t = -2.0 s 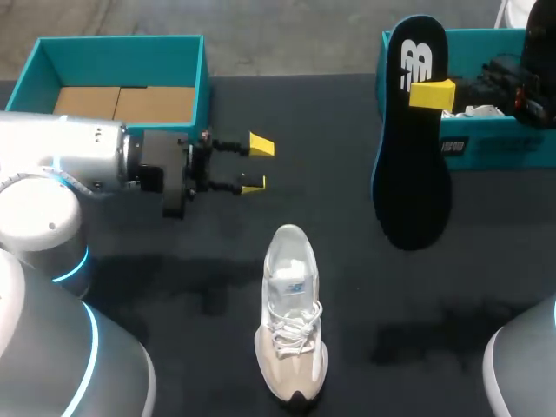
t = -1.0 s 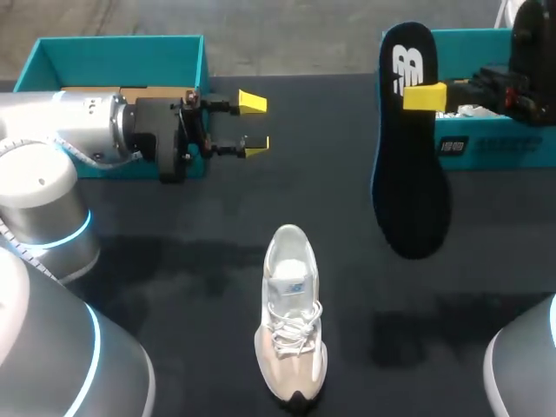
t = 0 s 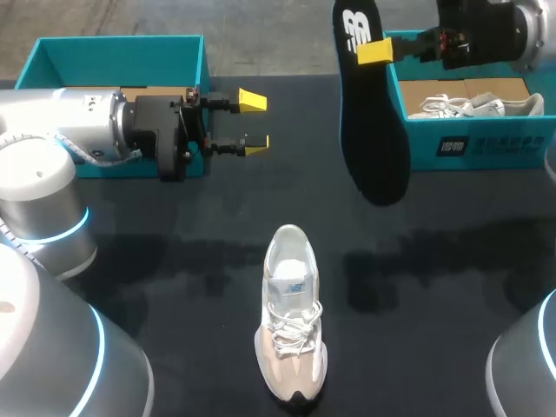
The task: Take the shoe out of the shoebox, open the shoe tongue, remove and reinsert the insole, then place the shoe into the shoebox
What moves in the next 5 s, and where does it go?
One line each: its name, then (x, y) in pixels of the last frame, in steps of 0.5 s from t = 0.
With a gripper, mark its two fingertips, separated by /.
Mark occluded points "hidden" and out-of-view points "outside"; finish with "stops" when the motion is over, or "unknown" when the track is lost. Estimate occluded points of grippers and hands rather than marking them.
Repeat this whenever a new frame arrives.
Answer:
black and blue insole: (369, 97) (362, 107) (351, 111) (346, 115) (336, 123) (327, 124) (320, 123) stops
robot's left gripper: (265, 106)/(267, 140) (266, 106)/(268, 140) (266, 106)/(268, 140) (266, 106)/(268, 140) (266, 106)/(268, 140) (270, 109)/(273, 144) (291, 109)/(290, 142) (294, 110)/(294, 145) (307, 102)/(307, 137) (311, 111)/(311, 130) (313, 111)/(312, 122)
robot's right gripper: (357, 56)/(356, 56) (347, 58)/(347, 59) (332, 65)/(332, 66) (333, 63)/(333, 64) (321, 77)/(321, 79) (317, 75)/(317, 76) (307, 75)/(307, 77) stops

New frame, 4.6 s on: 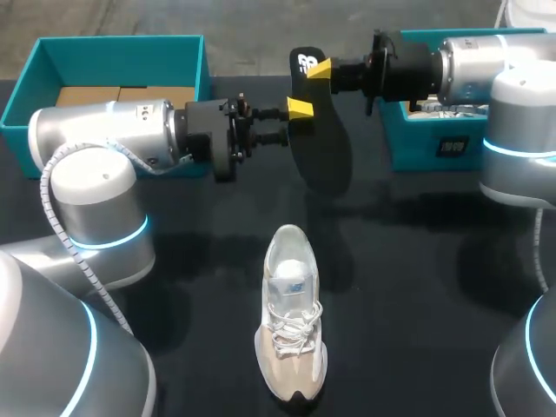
black and blue insole: (318, 123) (319, 121) (320, 118) (316, 119) (308, 123) (275, 143) (248, 155) (235, 150) (219, 140) (215, 129) (212, 127)
robot's left gripper: (312, 111)/(312, 127) (312, 112)/(312, 123) (311, 118)/(310, 123) (312, 120)/(312, 122) (300, 122)/(300, 125) (261, 144)/(261, 146) (239, 151)/(239, 154) (233, 146)/(233, 149) (208, 133)/(208, 137) (204, 129)/(204, 133) (202, 125)/(201, 128)
robot's right gripper: (307, 76)/(307, 77) (307, 76)/(307, 77) (307, 76)/(307, 77) (306, 74)/(306, 78) (307, 64)/(307, 101) (308, 94)/(306, 137) stops

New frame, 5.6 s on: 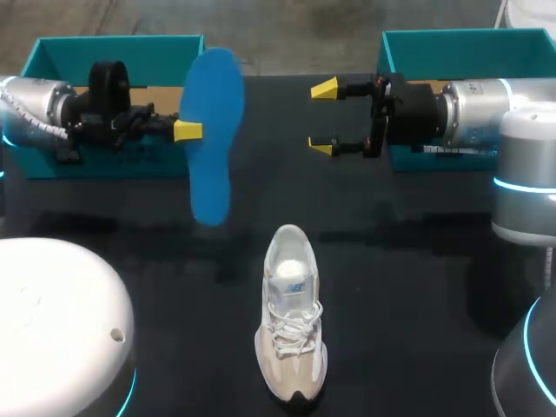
black and blue insole: (212, 133) (216, 136) (223, 148) (231, 163) (238, 169) stops
robot's left gripper: (202, 128)/(201, 129) (207, 127)/(206, 127) (216, 134)/(215, 132) (223, 144)/(223, 141) (230, 150)/(229, 147) stops
robot's right gripper: (311, 96)/(309, 139) (311, 96)/(309, 139) (311, 96)/(309, 139) (311, 96)/(309, 139) (311, 96)/(309, 139) (311, 96)/(309, 139) (304, 84)/(314, 130) (280, 49)/(311, 96) (254, 44)/(304, 77) (227, 56)/(286, 75) (199, 78)/(261, 84)

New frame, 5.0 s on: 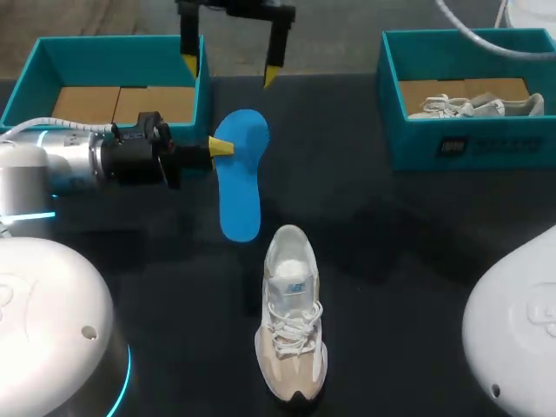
black and blue insole: (240, 173) (240, 173) (240, 173) (240, 173) (240, 173) (240, 173) (240, 173) (238, 166) (227, 136) (222, 118) (218, 105)
robot's left gripper: (233, 151)/(232, 149) (233, 151)/(232, 149) (233, 151)/(232, 149) (232, 151)/(232, 149) (232, 151)/(232, 149) (232, 151)/(232, 149) (232, 151)/(232, 149) (231, 146)/(230, 144) (220, 126)/(220, 125) (212, 117)/(211, 117) (211, 111)/(210, 114)
robot's right gripper: (199, 78)/(261, 84) (194, 84)/(256, 85) (224, 87)/(285, 98) (248, 99)/(301, 121) (265, 108)/(307, 139) (275, 115)/(299, 153) (288, 120)/(295, 160) stops

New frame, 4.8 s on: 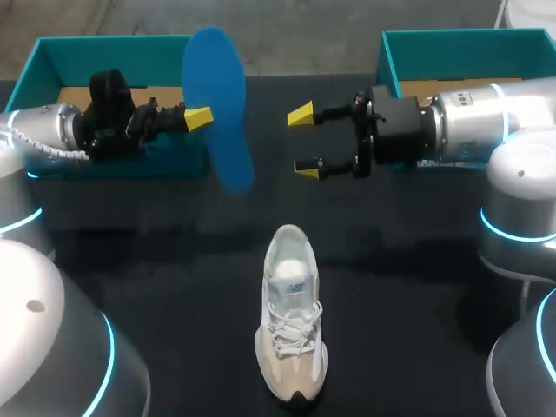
black and blue insole: (219, 106) (218, 104) (216, 109) (212, 120) (218, 134) (224, 141) (230, 134) (233, 131) (236, 133) (241, 134) (246, 135)
robot's left gripper: (211, 111)/(211, 112) (211, 113)/(211, 115) (209, 116)/(208, 119) (203, 118)/(203, 122) (208, 131)/(208, 134) (215, 143)/(215, 145) (220, 134)/(220, 136) (224, 132)/(224, 134) (225, 132)/(225, 134) (234, 135)/(234, 137) (238, 135)/(238, 137)
robot's right gripper: (288, 123)/(294, 164) (288, 123)/(294, 164) (288, 123)/(294, 164) (288, 123)/(294, 164) (288, 123)/(294, 164) (288, 123)/(294, 164) (288, 123)/(294, 164) (288, 123)/(294, 164) (268, 127)/(278, 165) (249, 138)/(257, 167) (250, 147)/(255, 163)

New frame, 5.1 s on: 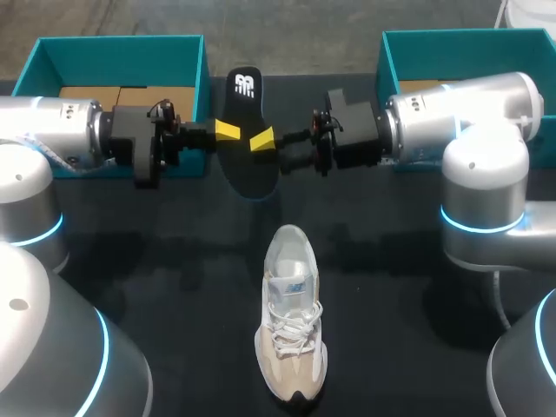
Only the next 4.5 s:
black and blue insole: (247, 136) (251, 136) (254, 137) (256, 137) (258, 137) (262, 140) (267, 144) (276, 148) (286, 152) (286, 153)
robot's left gripper: (239, 135)/(239, 137) (243, 135)/(243, 137) (245, 137)/(245, 139) (247, 136)/(247, 138) (249, 135)/(249, 142) (232, 141)/(219, 173) (232, 147)/(218, 181) (207, 144)/(194, 185) (197, 145)/(179, 195) (200, 144)/(180, 194)
robot's right gripper: (251, 148)/(255, 163) (252, 147)/(256, 159) (256, 150)/(259, 157) (256, 151)/(257, 154) (257, 152)/(258, 153) (265, 153)/(266, 154) (267, 156)/(268, 158) (280, 164)/(280, 165) (287, 172)/(288, 173) (287, 173)/(287, 173)

